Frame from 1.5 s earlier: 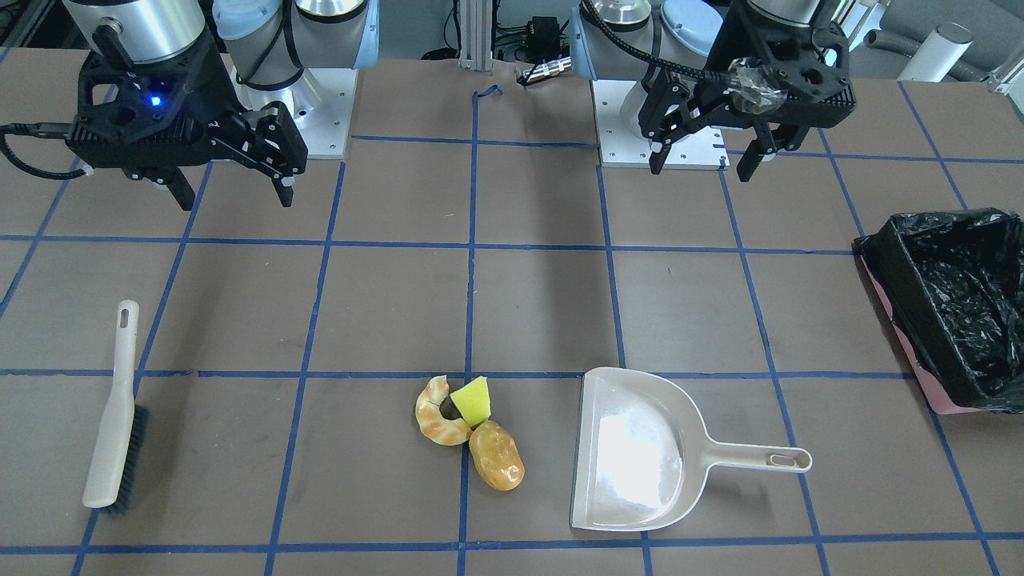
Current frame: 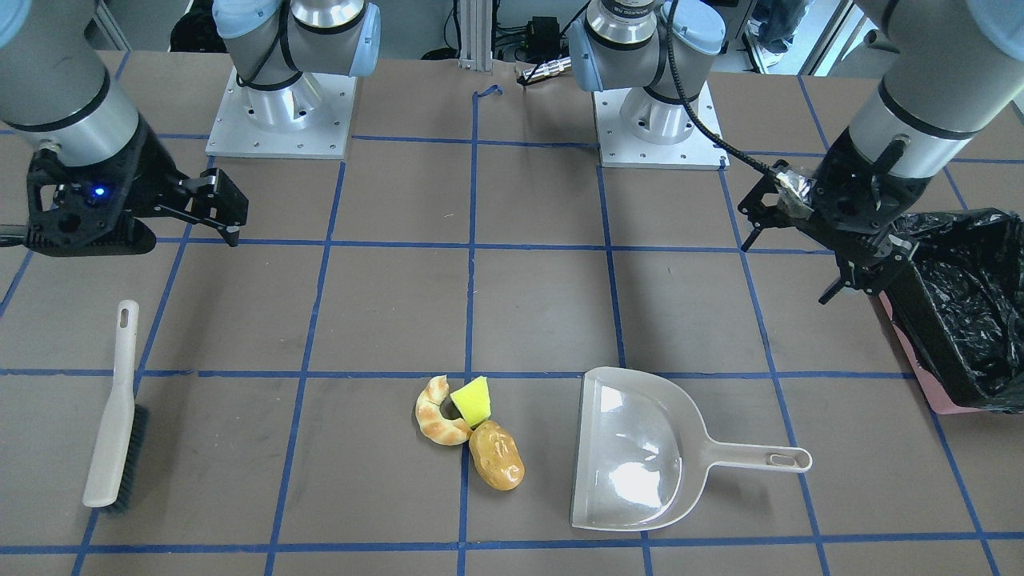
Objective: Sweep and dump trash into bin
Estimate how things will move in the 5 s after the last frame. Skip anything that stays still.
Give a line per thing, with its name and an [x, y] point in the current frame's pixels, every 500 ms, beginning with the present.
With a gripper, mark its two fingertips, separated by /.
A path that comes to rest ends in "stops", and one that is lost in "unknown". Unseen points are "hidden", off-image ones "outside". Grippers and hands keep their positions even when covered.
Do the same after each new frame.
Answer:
white hand brush: [117, 416] [117, 416] [117, 416] [117, 416] [117, 416] [117, 415] [123, 410] [160, 396] [254, 364] [348, 331] [400, 341]
robot's left gripper: [814, 298]/[744, 250] [829, 375]/[792, 310] [809, 450]/[795, 383] [787, 481]/[775, 415] [777, 491]/[765, 426] [767, 484]/[758, 437] [760, 475]/[755, 449] [755, 472]/[750, 449] [750, 466]/[745, 443] [742, 460]/[738, 437] [741, 460]/[738, 436]
robot's right gripper: [231, 236]/[147, 239] [161, 278]/[84, 291] [154, 312]/[86, 326] [159, 323]/[94, 336] [144, 325]/[110, 331] [136, 326]/[116, 329] [138, 312]/[118, 314] [214, 288]/[194, 287] [335, 269]/[318, 263] [415, 244]/[400, 237] [452, 257]/[437, 250]

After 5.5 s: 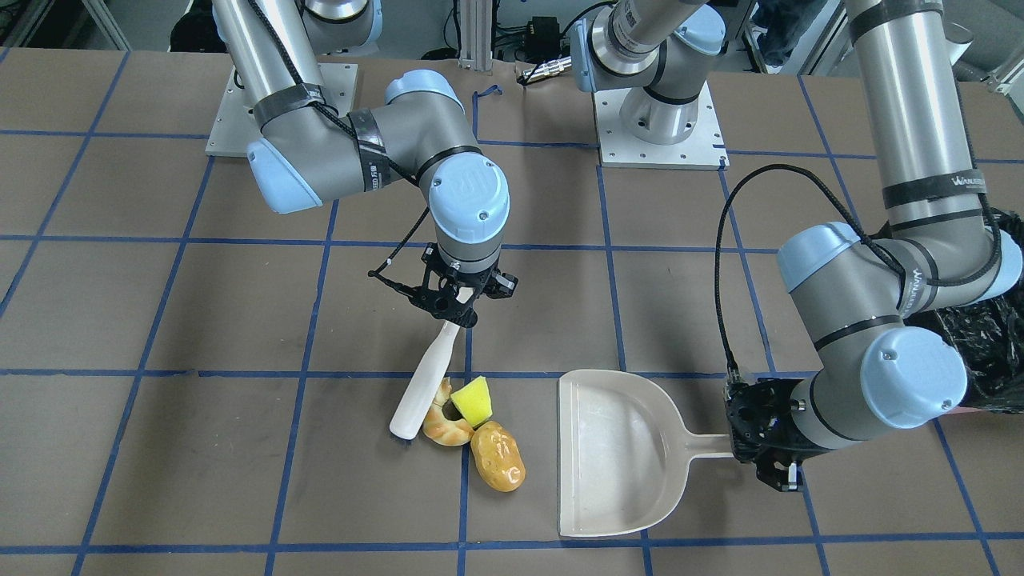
white hand brush: [429, 373] [452, 390] [478, 406] [537, 400] [596, 394] [621, 379] [591, 392] [528, 440] [467, 488] [464, 540] [500, 545]
croissant: [443, 416] [477, 429] [512, 443] [559, 460] [605, 476] [624, 481] stops
yellow sponge piece: [472, 400] [497, 406] [524, 411] [572, 413] [621, 414] [637, 413] [629, 411] [621, 411] [613, 411] stops
brown potato-like lump: [496, 456] [511, 473] [526, 489] [545, 498] [564, 507] [566, 510] [562, 512] stops
robot's right gripper: [476, 289]/[461, 283] [486, 300]/[471, 294] [506, 317]/[490, 313] [540, 322]/[523, 320] [608, 301]/[591, 301] [636, 279]/[619, 280] [601, 262]/[583, 262] [530, 297]/[511, 297] [459, 364]/[440, 367] [445, 429]/[426, 433] [484, 431]/[466, 436]

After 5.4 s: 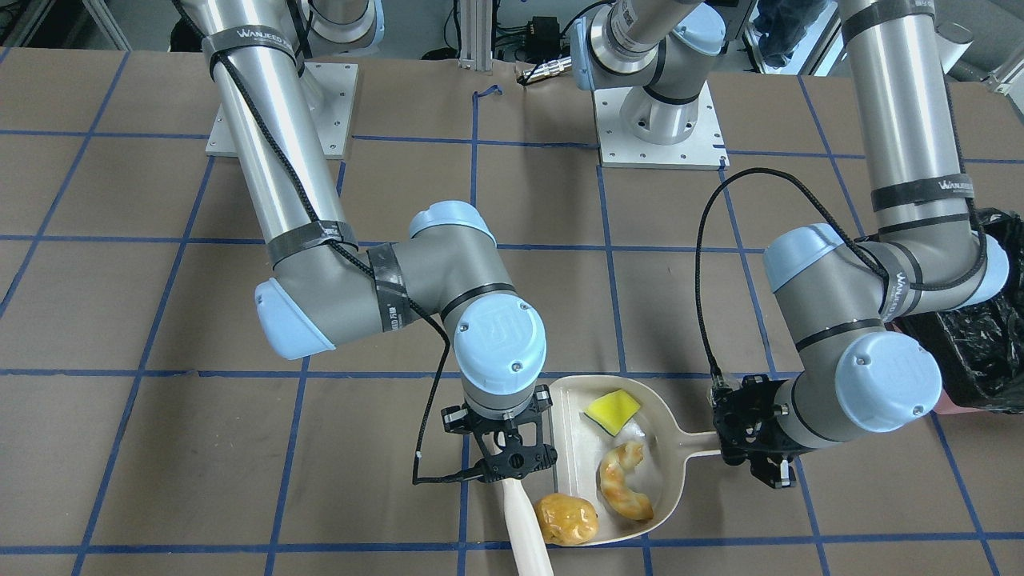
white hand brush: [528, 546] [557, 498] [513, 494] [424, 515] [328, 512] [222, 475] [116, 437] [112, 429] [114, 422] stops
white dustpan: [632, 458] [632, 458] [631, 457] [630, 456] [663, 438] [743, 397] [823, 356] [894, 317] [964, 279] [1021, 253] [1022, 280]
croissant: [622, 482] [631, 472] [634, 468] [635, 466] [669, 450] [748, 414] [828, 378] hidden hidden hidden hidden
yellow sponge piece: [613, 411] [613, 411] [611, 410] [609, 409] [643, 393] [724, 359] [805, 325] hidden hidden hidden hidden
brown potato-like lump: [565, 518] [592, 504] [601, 498] [599, 496] [633, 477] [714, 436] [796, 394] [874, 348] [952, 303] [1014, 266] hidden
robot's left gripper: [735, 454]/[729, 431] [734, 454]/[729, 431] [732, 454]/[727, 431] [732, 454]/[727, 431] [741, 449]/[736, 426] [811, 430]/[806, 406] [926, 391]/[921, 368] outside outside outside outside
robot's right gripper: [523, 408]/[505, 411] [558, 373]/[540, 374] [560, 363]/[542, 364] [459, 389]/[440, 389] [309, 361]/[289, 361] [170, 317]/[149, 317] [137, 337]/[117, 337] [135, 334]/[116, 333] [142, 328]/[123, 327] stops

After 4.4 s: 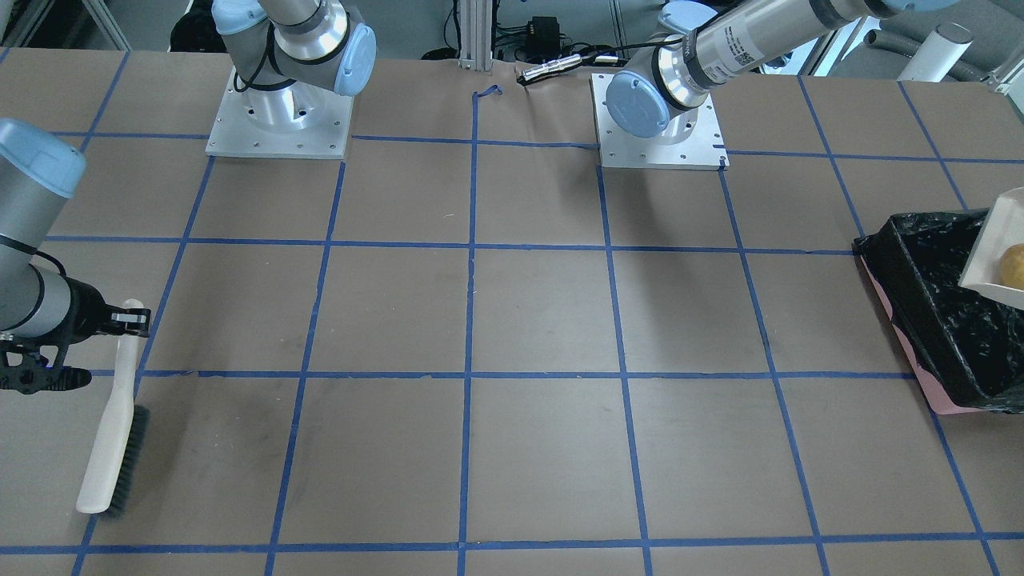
white dustpan: [1021, 248] [1022, 275] [1021, 285] [1018, 285] [1015, 285] [1016, 279] [1018, 273] [1009, 276] [955, 309] [829, 381] [730, 436]
yellow sponge piece: hidden hidden hidden hidden [978, 253] [977, 264] [976, 277] [976, 285] hidden hidden [978, 285]
brown potato-like lump: [1014, 266] hidden hidden hidden [931, 258] stops
robot's left gripper: outside outside outside outside outside outside outside outside outside [979, 418]/[972, 393] [849, 466]/[843, 440]
robot's right gripper: [144, 328]/[125, 327] [148, 328]/[130, 327] [152, 330]/[132, 329] [148, 327]/[108, 325] [123, 300]/[54, 295] [123, 238]/[37, 229] [233, 195]/[142, 183] [255, 179]/[164, 172] [256, 205]/[161, 201] stops

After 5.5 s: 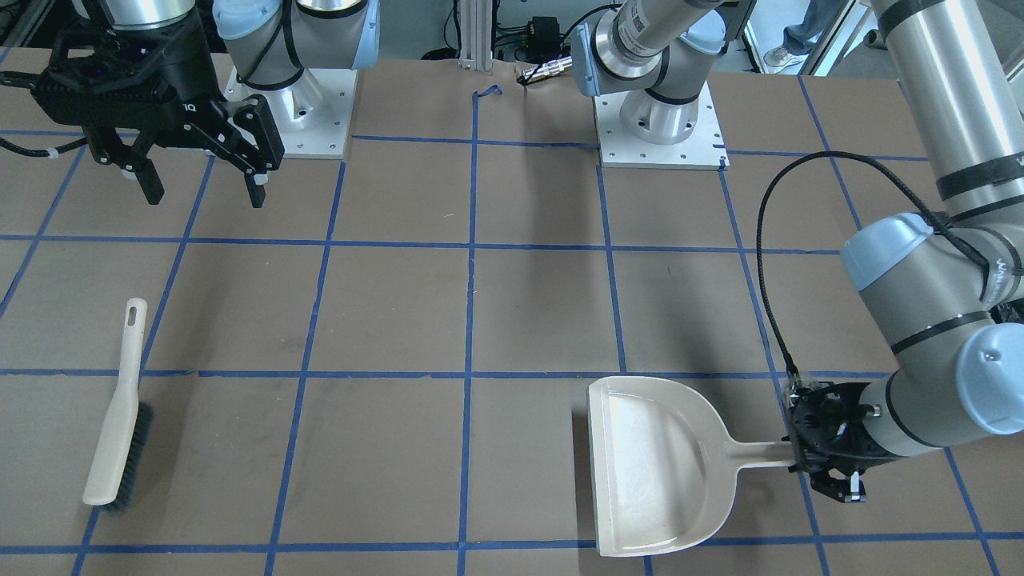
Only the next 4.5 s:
white dustpan: [675, 464] [666, 463] [656, 461] stops
robot's left gripper: [789, 469]/[783, 444] [765, 466]/[759, 443] [757, 460]/[751, 437] [758, 459]/[752, 435] [765, 465]/[751, 414] [726, 395]/[703, 341] [719, 271]/[678, 223] [743, 199]/[669, 165] [763, 210]/[680, 192] [757, 205]/[676, 190]

